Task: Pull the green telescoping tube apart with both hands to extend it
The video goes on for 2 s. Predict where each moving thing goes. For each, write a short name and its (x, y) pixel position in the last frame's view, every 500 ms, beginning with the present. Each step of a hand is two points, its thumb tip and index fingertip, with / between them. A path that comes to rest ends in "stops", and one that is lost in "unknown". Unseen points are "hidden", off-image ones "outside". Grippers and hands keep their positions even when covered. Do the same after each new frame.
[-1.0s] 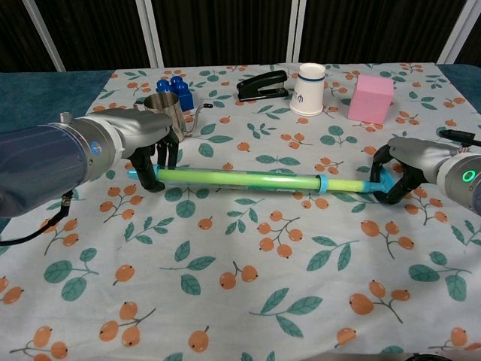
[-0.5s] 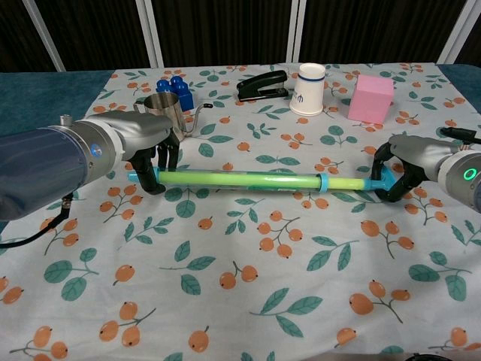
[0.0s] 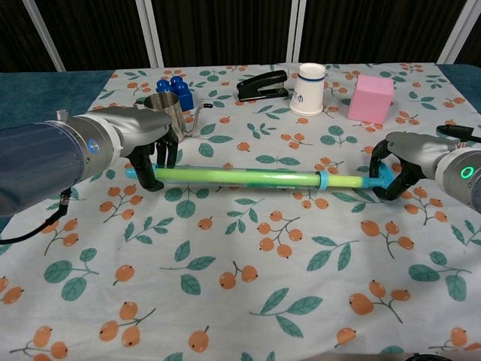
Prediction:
green and blue telescoping tube: (260, 178) (263, 175) (266, 168) (261, 161) (264, 160)
left hand: (160, 187)/(171, 166) (151, 184)/(160, 166) (125, 179)/(132, 163) (88, 173)/(96, 157) (52, 172)/(63, 155)
right hand: (376, 191)/(374, 177) (386, 187)/(384, 173) (415, 179)/(412, 165) (444, 172)/(441, 157) (467, 170)/(463, 155)

